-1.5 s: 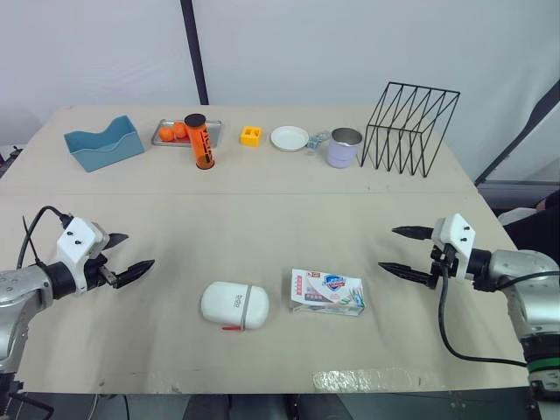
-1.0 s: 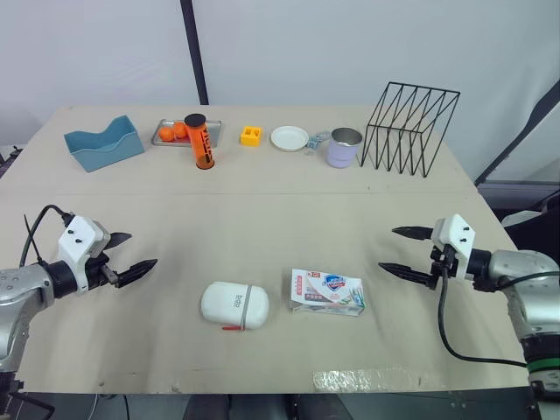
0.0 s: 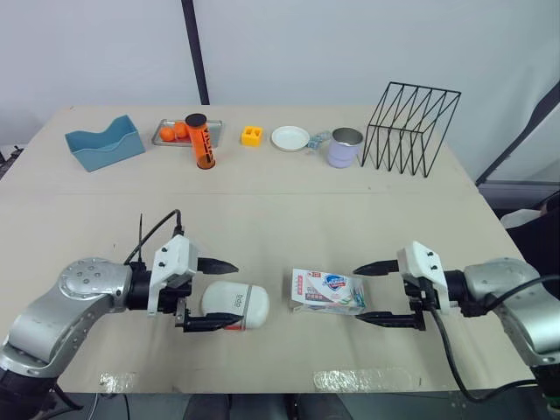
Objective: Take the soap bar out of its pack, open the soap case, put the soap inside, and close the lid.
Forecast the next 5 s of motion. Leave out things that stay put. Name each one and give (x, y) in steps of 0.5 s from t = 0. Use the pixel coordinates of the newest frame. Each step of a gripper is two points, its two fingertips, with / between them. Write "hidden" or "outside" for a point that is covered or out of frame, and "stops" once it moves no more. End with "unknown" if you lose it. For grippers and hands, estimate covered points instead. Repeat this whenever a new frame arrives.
white printed soap pack: (327, 292) (327, 292) (327, 292) (327, 292) (327, 291) (332, 287) (345, 276) (363, 267) (399, 243) (417, 233) (417, 239)
left gripper: (239, 270)/(244, 317) (246, 274)/(250, 324) (253, 278)/(257, 330) (255, 277)/(260, 329) (256, 274)/(262, 325) (257, 273)/(263, 324) (259, 272)/(265, 323) stops
right gripper: (353, 272)/(354, 316) (353, 271)/(354, 314) (353, 270)/(354, 313) (353, 273)/(352, 309) (353, 276)/(351, 304) (357, 270)/(356, 298) (368, 255)/(369, 283) (386, 244)/(388, 273) (428, 228)/(421, 252) (449, 227)/(434, 246) (451, 233)/(431, 251)

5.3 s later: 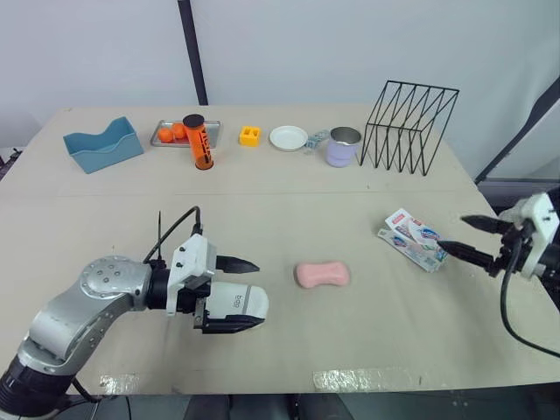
white soap case body: (227, 305) (227, 305) (226, 306) (226, 307) (226, 307) (226, 307) (232, 302) (239, 295) (246, 288) (249, 284) (249, 283)
white soap case lid: (257, 308) (257, 308) (258, 308) (258, 308) (258, 308) (258, 308) (264, 302) (272, 294) (280, 286) (283, 281) (283, 280)
left gripper: (260, 270)/(265, 319) (233, 267)/(235, 315) (230, 276)/(229, 322) (228, 283)/(224, 328) (227, 283)/(224, 329) (227, 284)/(225, 330) (232, 279)/(231, 324) (239, 273)/(238, 317) (245, 266)/(245, 310) (247, 263)/(248, 307) (248, 262)/(249, 305)
right gripper: (459, 218)/(436, 242) (326, 230)/(326, 272) (310, 245)/(315, 293) (296, 257)/(307, 309) (296, 256)/(305, 308) (295, 254)/(303, 306) (294, 259)/(297, 301) (293, 266)/(290, 295) (292, 273)/(283, 290) (283, 278)/(275, 281) (280, 280)/(276, 274)

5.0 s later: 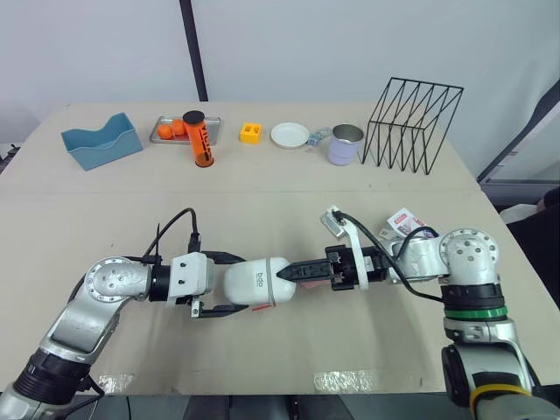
white soap case body: (249, 283) (251, 282) (253, 281) (254, 281) (251, 282) (248, 283) (242, 286) (233, 288) (225, 287) (225, 282) (215, 284)
white soap case lid: (283, 280) (285, 278) (292, 281) (320, 277) (357, 271) (384, 267) (378, 271) hidden hidden hidden hidden
grey slotted soap tray: hidden hidden hidden (261, 281) (258, 281) (255, 282) (249, 286) (242, 289) (238, 289) (247, 285) (256, 289)
left gripper: (248, 262)/(249, 305) (248, 260)/(251, 304) (249, 260)/(253, 304) (248, 260)/(251, 304) (246, 261)/(249, 305) (244, 262)/(246, 306) (237, 266)/(239, 309) (230, 269)/(227, 309) (224, 268)/(217, 306) (224, 262)/(218, 302) (215, 264)/(208, 303)
right gripper: (280, 280)/(276, 274) (282, 279)/(277, 273) (289, 281)/(285, 276) (317, 277)/(314, 273) (355, 265)/(351, 272) (380, 247)/(375, 266) (354, 222)/(349, 256) (321, 241)/(323, 284) (293, 257)/(301, 307) (293, 257)/(300, 305) (293, 254)/(299, 302)

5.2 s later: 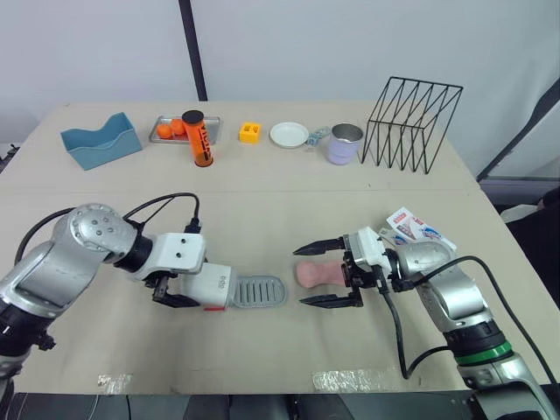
pink soap bar: (324, 275) (324, 275) (324, 275) (324, 275) (324, 275) (324, 275) (324, 273) (315, 267) (290, 261) (265, 274) (264, 282)
white soap case body: (209, 285) (200, 288) stops
left gripper: (208, 265)/(200, 304) (201, 267)/(193, 307) (210, 265)/(206, 306) (223, 261)/(223, 305) (236, 257)/(241, 304) (244, 263)/(249, 311) (248, 267)/(254, 315) (226, 267)/(232, 314) (183, 262)/(190, 308) (182, 258)/(190, 303) (188, 259)/(195, 303)
right gripper: (292, 253)/(298, 301) (293, 252)/(298, 300) (301, 251)/(306, 297) (311, 250)/(316, 293) (321, 249)/(326, 290) (316, 252)/(321, 292) (314, 257)/(318, 289) (304, 256)/(307, 280) (279, 250)/(282, 277) (256, 263)/(260, 287) (256, 271)/(260, 294)

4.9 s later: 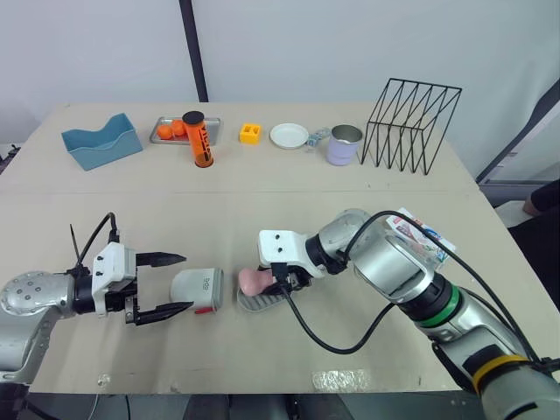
pink soap bar: (263, 280) (265, 289) (266, 298) stops
left gripper: (187, 259)/(194, 303) (188, 259)/(196, 303) (190, 259)/(197, 303) (191, 260)/(199, 303) (190, 262)/(197, 306) (192, 266)/(196, 310) (195, 270)/(195, 314) stops
right gripper: (256, 269)/(260, 292) (256, 278)/(262, 302) (256, 288)/(265, 311) (250, 278)/(264, 317) (259, 264)/(276, 309) (266, 264)/(284, 310) (272, 267)/(289, 314) (275, 268)/(291, 316) (275, 268)/(291, 316) (276, 267)/(290, 315) (277, 265)/(287, 312)

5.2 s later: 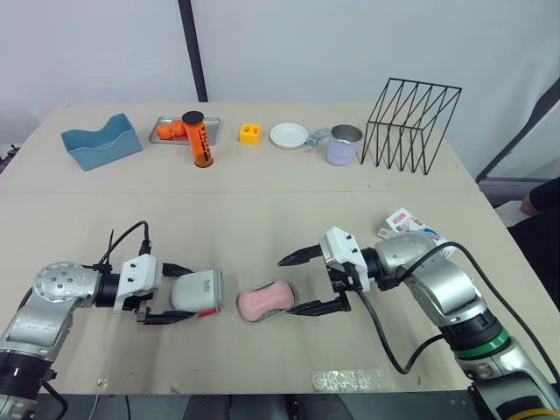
pink soap bar: (265, 301) (265, 301) (266, 301) (266, 301) (265, 301) (278, 288) (282, 281) (274, 284) (268, 284) (262, 283) (246, 284)
white soap case body: (197, 292) (199, 296) (201, 300) (202, 302) (202, 302) (207, 296) (216, 291) (226, 289) (233, 288) (239, 286) (241, 286)
grey slotted soap tray: (267, 303) (267, 303) (267, 303) (267, 303) (266, 303) (276, 292) (279, 285) (272, 287) (267, 287) (262, 286) (248, 286)
left gripper: (195, 273)/(196, 313) (197, 276)/(197, 317) (199, 279)/(199, 321) (200, 281)/(200, 324) (200, 282)/(200, 324) (205, 276)/(205, 317) (213, 271)/(214, 312) (223, 269)/(224, 310) (230, 268)/(232, 308) (235, 267)/(237, 305) (238, 267)/(239, 305)
right gripper: (277, 264)/(286, 312) (272, 270)/(281, 315) (267, 275)/(276, 319) (261, 280)/(271, 321) (260, 285)/(269, 319) (274, 275)/(281, 305) (280, 268)/(286, 298) (274, 270)/(279, 301) (268, 270)/(272, 302) (262, 270)/(263, 302) (282, 264)/(287, 304)

